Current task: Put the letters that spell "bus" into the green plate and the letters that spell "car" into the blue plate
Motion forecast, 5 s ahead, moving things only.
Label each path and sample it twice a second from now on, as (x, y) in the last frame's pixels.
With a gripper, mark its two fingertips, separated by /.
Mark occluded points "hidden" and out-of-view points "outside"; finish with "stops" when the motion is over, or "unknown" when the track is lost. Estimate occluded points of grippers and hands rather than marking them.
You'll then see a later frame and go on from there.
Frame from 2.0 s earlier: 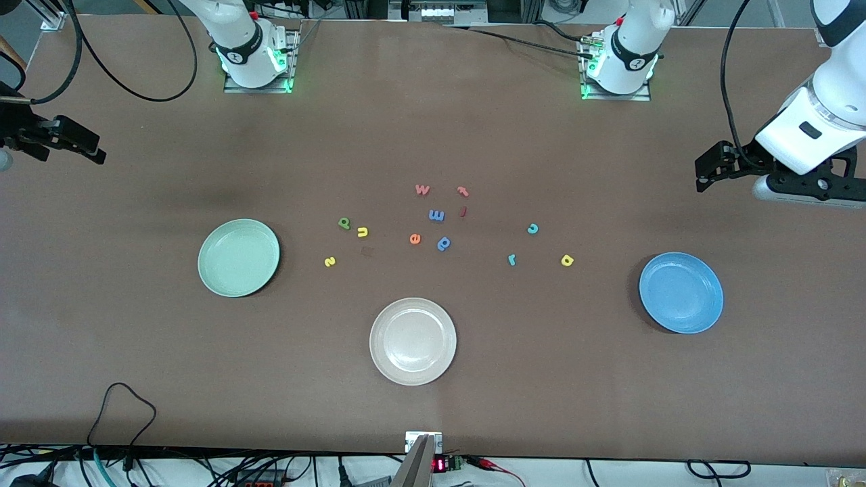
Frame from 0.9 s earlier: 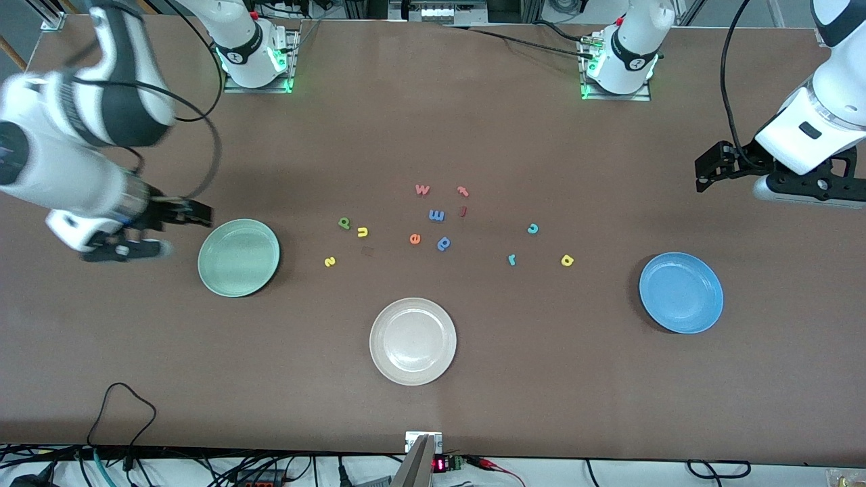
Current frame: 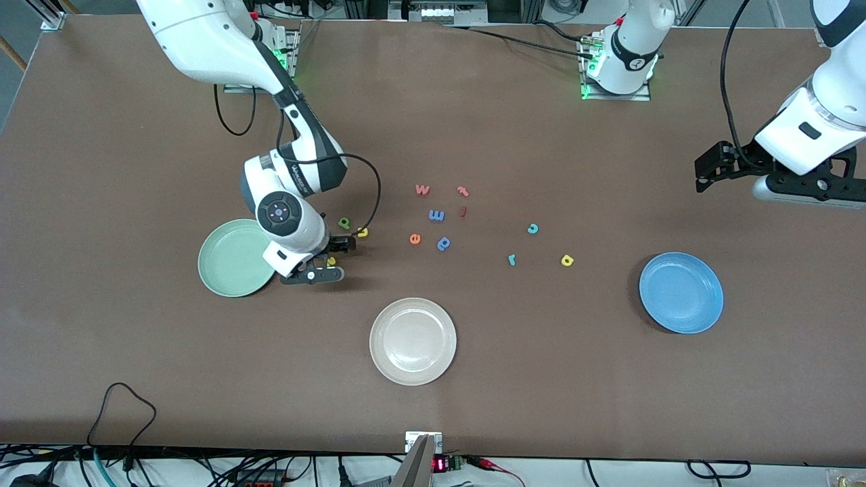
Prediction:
yellow letter s: (330, 261) hidden hidden hidden hidden hidden hidden hidden hidden (252, 254) (252, 254)
robot's left gripper: (699, 188)/(755, 194) (699, 188)/(755, 194) (688, 186)/(745, 193) (689, 182)/(745, 188) (639, 173)/(687, 182) (573, 247)/(612, 249) (552, 253)/(586, 258) (548, 255)/(575, 261) (559, 258)/(572, 261) (585, 255)/(600, 257) (659, 274)/(675, 277)
robot's right gripper: (310, 253)/(346, 250) (317, 261)/(341, 259) (324, 263)/(342, 262) (328, 263)/(340, 262) (324, 263)/(335, 262) (235, 266)/(246, 266) (249, 257)/(260, 256) (243, 251)/(269, 250) (300, 230)/(329, 227) (324, 225)/(352, 222) (332, 224)/(355, 221)

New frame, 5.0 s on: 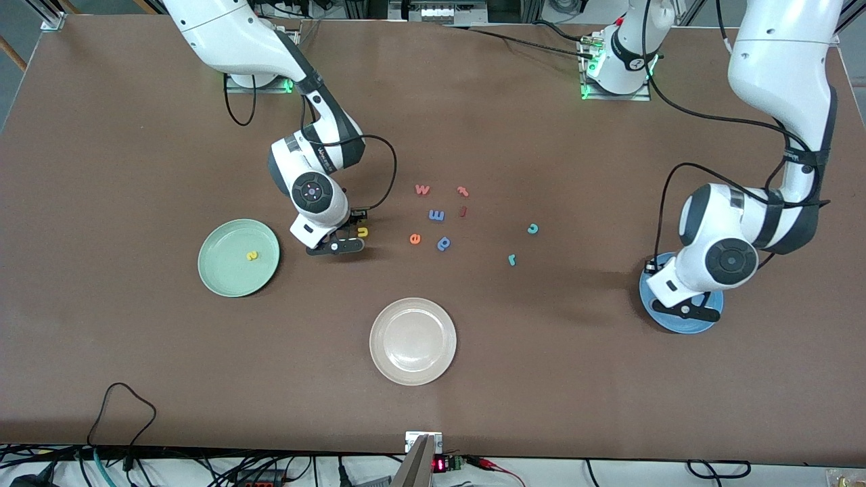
robot's left gripper: (658, 274)/(675, 277) (594, 261)/(633, 268) (506, 246)/(541, 248) (499, 253)/(520, 253) (502, 257)/(517, 257) (519, 259)/(525, 259) (630, 269)/(637, 269) (677, 283)/(684, 284) (672, 289)/(681, 291) (650, 285)/(683, 294) (577, 261)/(614, 269)
robot's right gripper: (332, 224)/(355, 221) (337, 226)/(354, 224) (339, 227)/(351, 226) (272, 242)/(284, 241) (246, 246)/(258, 245) (237, 253)/(254, 253) (286, 240)/(319, 239) (338, 226)/(362, 227) (351, 229)/(374, 231) stops

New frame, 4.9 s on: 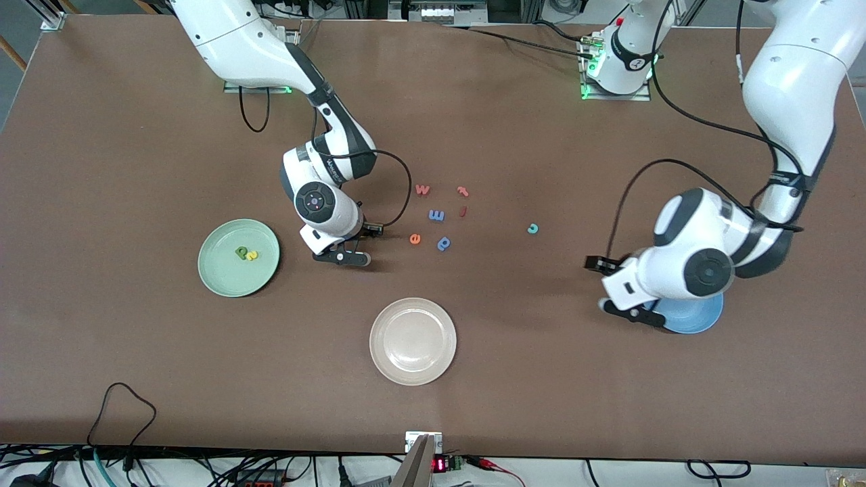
teal letter c: (533, 229) hidden hidden hidden hidden hidden hidden hidden (668, 318) stops
robot's left gripper: (590, 266)/(626, 276) (517, 226)/(551, 235) (516, 220)/(544, 229) (527, 225)/(547, 232) (526, 224)/(542, 230) (526, 225)/(537, 229) (542, 229)/(551, 231) (612, 258)/(622, 261) (657, 271)/(681, 278) (654, 245)/(699, 257) (693, 215)/(748, 224)
robot's right gripper: (355, 232)/(374, 234) (360, 233)/(370, 234) (356, 236)/(366, 237) (267, 247)/(279, 248) (245, 244)/(256, 244) (255, 247)/(265, 248) (256, 249)/(277, 251) (212, 239)/(254, 242) (105, 237)/(151, 244) (7, 205)/(62, 207) (45, 206)/(97, 209)

